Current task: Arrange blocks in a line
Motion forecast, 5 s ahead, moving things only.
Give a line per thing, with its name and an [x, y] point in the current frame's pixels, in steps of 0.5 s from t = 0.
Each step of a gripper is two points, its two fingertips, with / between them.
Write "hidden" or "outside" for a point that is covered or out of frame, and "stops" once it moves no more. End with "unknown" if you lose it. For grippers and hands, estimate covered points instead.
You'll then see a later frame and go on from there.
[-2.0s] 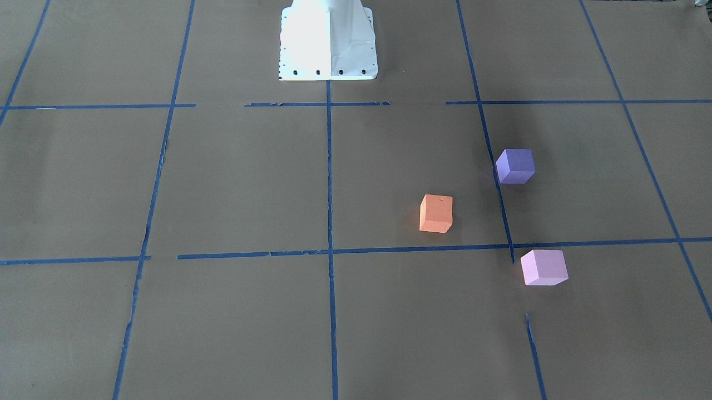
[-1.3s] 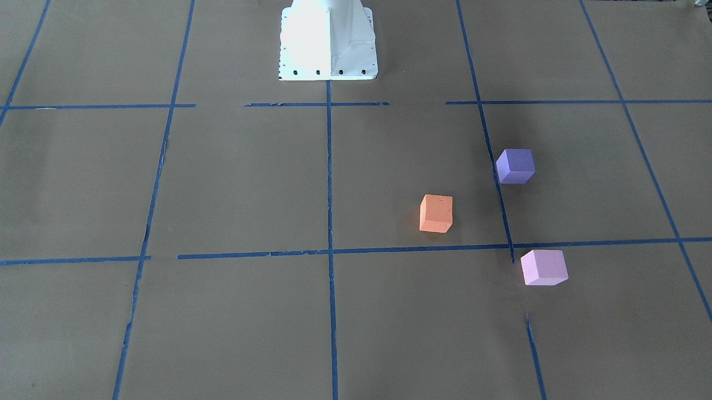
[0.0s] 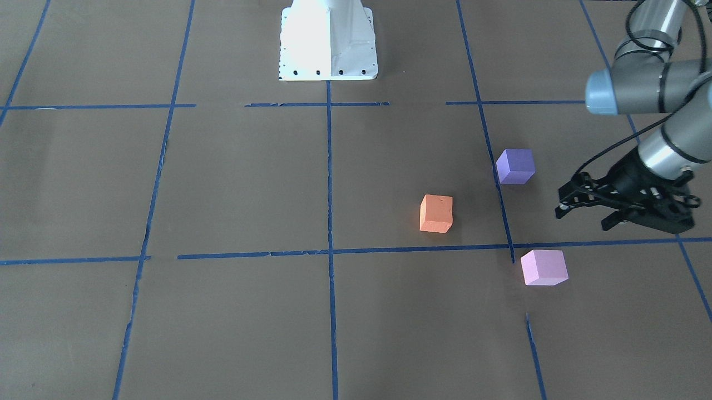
orange block: [436, 213] [436, 213] [436, 213] [436, 213] [436, 213] [436, 213] [438, 213] [443, 212] [460, 210] [492, 206] [523, 203]
robot's left gripper: [604, 227]/[560, 215] [492, 222]/[451, 212] [459, 211]/[420, 200] [464, 216]/[424, 208] [463, 218]/[422, 212] [456, 218]/[417, 212] [452, 219]/[416, 213] [446, 218]/[422, 215] [476, 211]/[451, 208] [545, 205]/[519, 203] [555, 205]/[532, 202]

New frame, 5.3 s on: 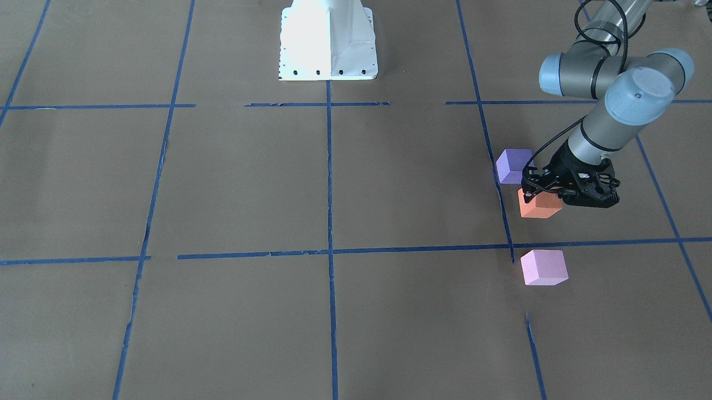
orange block: [540, 201] [536, 206] [533, 210] stops
robot's left gripper: [548, 203]/[526, 202] [544, 212]/[523, 211] [536, 217]/[514, 217] [535, 217]/[514, 217] [536, 217]/[515, 217] [538, 218]/[516, 218] [550, 217]/[513, 217] [570, 203]/[530, 202] [617, 194]/[572, 193] [702, 199]/[652, 190] outside

